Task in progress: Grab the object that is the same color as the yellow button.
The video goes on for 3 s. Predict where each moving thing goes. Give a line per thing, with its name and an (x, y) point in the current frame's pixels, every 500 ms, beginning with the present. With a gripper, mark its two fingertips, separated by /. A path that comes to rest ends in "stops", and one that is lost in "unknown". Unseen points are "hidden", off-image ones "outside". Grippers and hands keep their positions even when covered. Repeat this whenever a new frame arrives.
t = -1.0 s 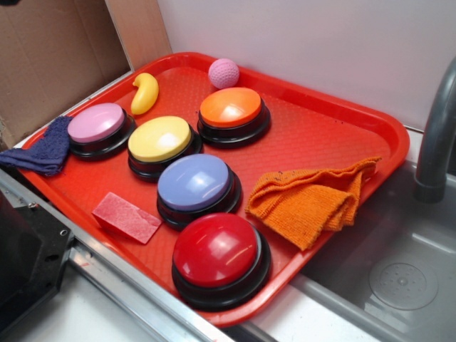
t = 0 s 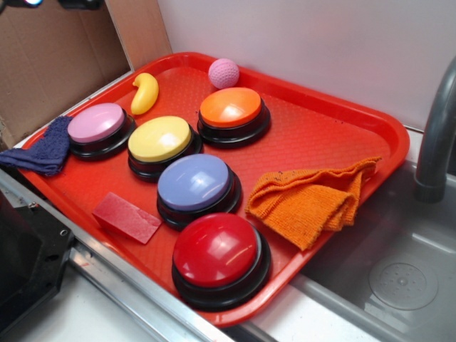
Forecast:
yellow rubber duck: (145, 93) (145, 93) (145, 93) (144, 93) (140, 93) (134, 85) (122, 48)
robot's right gripper: (34, 8)/(83, 9) (83, 41)/(130, 39) (104, 73)/(148, 72) (119, 96)/(160, 94) (123, 99)/(161, 98) (128, 97)/(154, 97) (123, 51)/(151, 51)

